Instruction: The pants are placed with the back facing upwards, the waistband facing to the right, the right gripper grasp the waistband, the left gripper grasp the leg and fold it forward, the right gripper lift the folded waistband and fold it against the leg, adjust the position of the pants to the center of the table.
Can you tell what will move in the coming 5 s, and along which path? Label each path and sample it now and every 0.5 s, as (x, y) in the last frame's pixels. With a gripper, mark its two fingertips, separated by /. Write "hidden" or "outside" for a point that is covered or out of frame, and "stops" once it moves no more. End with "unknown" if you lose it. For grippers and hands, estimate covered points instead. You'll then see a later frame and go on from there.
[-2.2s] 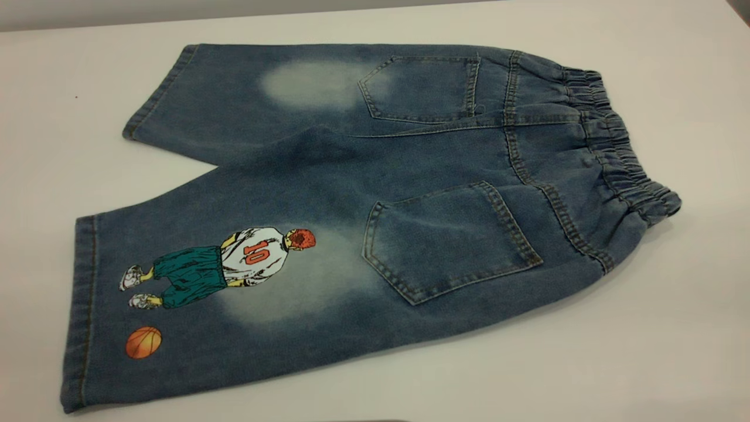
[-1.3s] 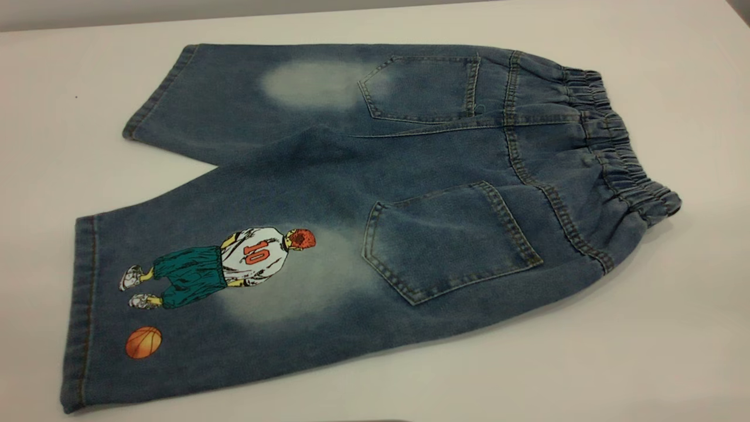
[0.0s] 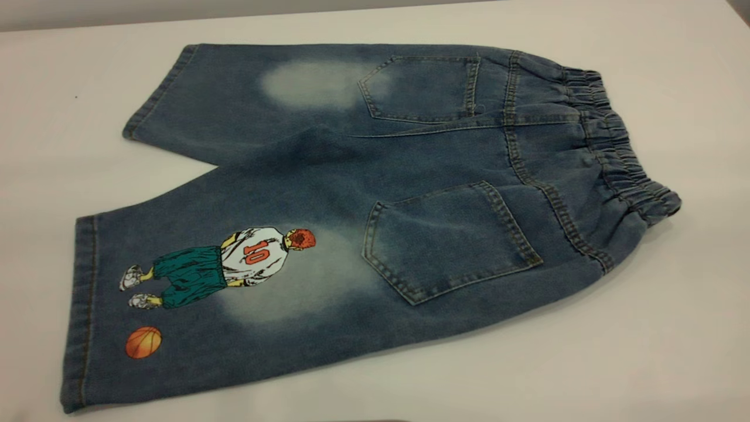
blue denim shorts: (361, 211) (361, 211) (361, 211) (361, 211) (361, 211) (358, 212) (357, 213) (356, 213) (356, 213) (356, 213) (374, 150)
robot's left gripper: outside outside outside outside outside outside outside outside/(42, 388) (29, 401)/(86, 397) (75, 374)/(81, 374) (120, 107)/(125, 106)
robot's right gripper: outside outside (653, 123)/(703, 162) (608, 194)/(652, 227) (607, 202)/(631, 219) (616, 218)/(619, 220) (611, 217)/(614, 219) (611, 217)/(614, 219) (611, 217)/(614, 219) (608, 222)/(611, 224) (626, 122)/(629, 124)

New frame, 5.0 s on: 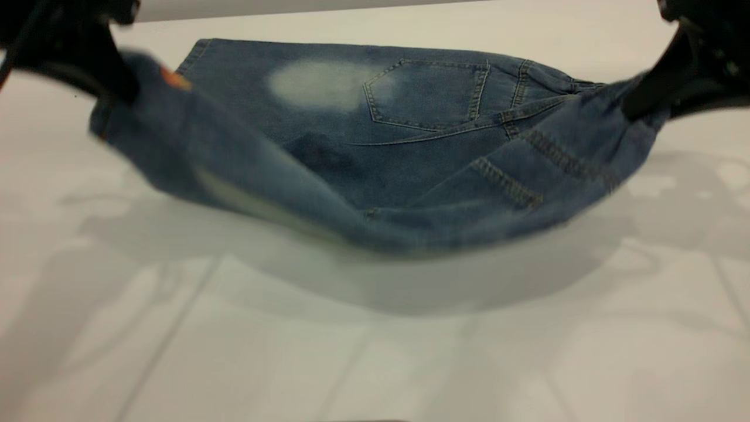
blue denim shorts: (375, 144) (381, 99) (392, 78) (396, 72) (397, 74) (400, 73) (406, 71) (410, 70) (410, 71) (410, 71) (403, 72)
robot's left gripper: (121, 89)/(126, 89) outside outside (169, 5)/(174, 5) (220, 15)/(224, 16) (224, 20)/(234, 22) (169, 4)/(212, 11) outside (296, 30)/(333, 37) (322, 45)/(360, 51) (324, 62)/(361, 67)
robot's right gripper: (627, 117)/(630, 120) (634, 39)/(638, 41) (662, 35)/(666, 37) (656, 26)/(660, 28) (623, 32)/(626, 34) outside/(619, 1) outside outside (624, 0)/(663, 25) (622, 24)/(657, 45) (600, 28)/(632, 44)

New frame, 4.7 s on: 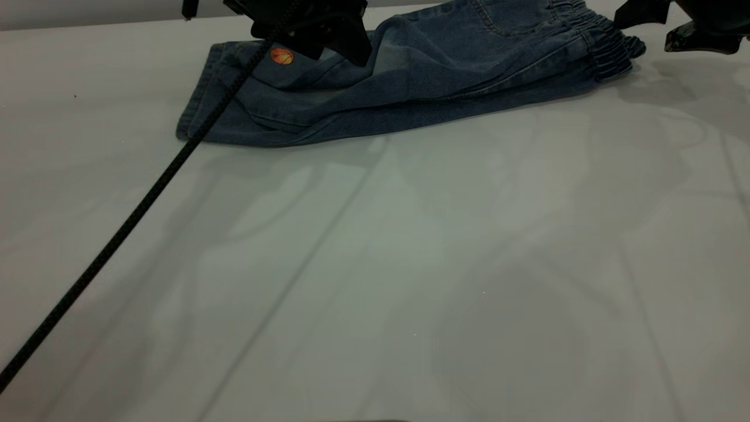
blue denim shorts: (410, 71) (399, 73) (392, 74) (376, 75) (382, 79) (395, 82) (400, 85) (380, 90) stops
robot's left gripper: (322, 46)/(360, 51) (324, 71)/(361, 75) (323, 76)/(360, 80) (321, 69)/(358, 73) (315, 82)/(352, 87) (370, 118)/(407, 123) (303, 12)/(338, 20) (213, 82)/(249, 91) (248, 123)/(282, 130) (287, 124)/(321, 135) outside
robot's right gripper: (622, 25)/(657, 43) (590, 27)/(622, 43) (587, 52)/(607, 63) (586, 37)/(588, 38) outside outside outside outside outside outside outside

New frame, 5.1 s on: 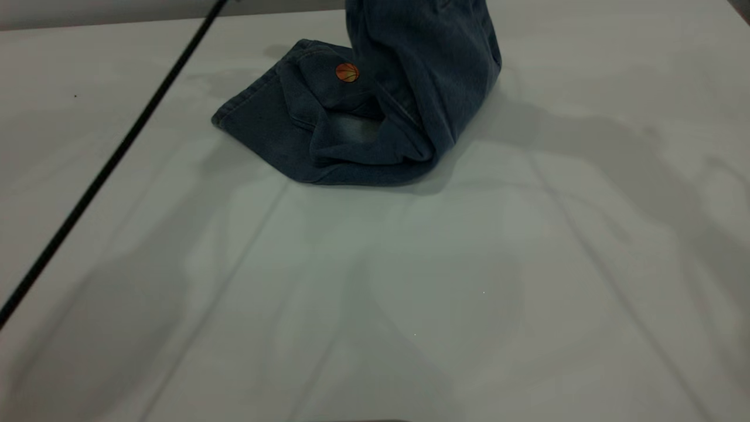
blue denim shorts: (381, 93) (368, 105) (362, 114) (361, 116) (361, 117) (362, 118) (373, 117) (393, 113) stops
robot's left gripper: outside outside outside outside (323, 28)/(342, 49) (341, 111)/(357, 132) (373, 112)/(406, 124) (385, 94)/(422, 104) outside outside outside
robot's right gripper: outside outside outside/(269, 0) outside outside outside outside outside outside outside outside

